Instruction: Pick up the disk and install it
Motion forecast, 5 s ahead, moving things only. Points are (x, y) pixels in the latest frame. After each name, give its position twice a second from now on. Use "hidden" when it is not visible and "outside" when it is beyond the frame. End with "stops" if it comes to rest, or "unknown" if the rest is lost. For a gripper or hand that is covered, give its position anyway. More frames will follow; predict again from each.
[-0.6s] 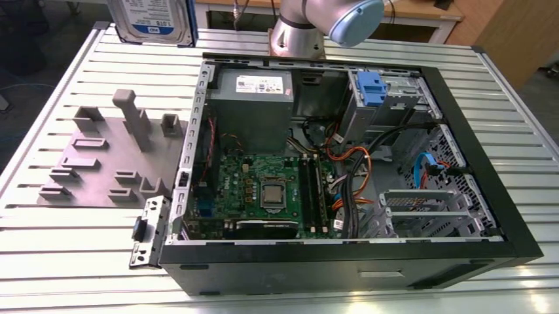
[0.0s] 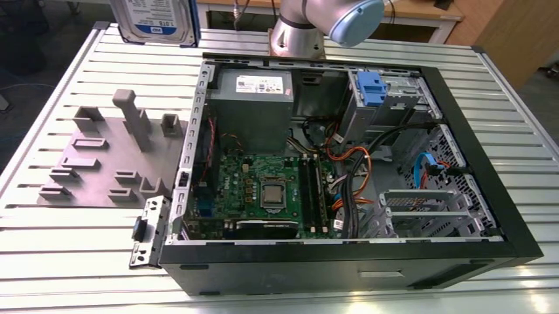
hard disk in blue caddy: (155, 12) (157, 12) (159, 12) (161, 12) (163, 12) (166, 12) (168, 12) (169, 12) (172, 12) stops

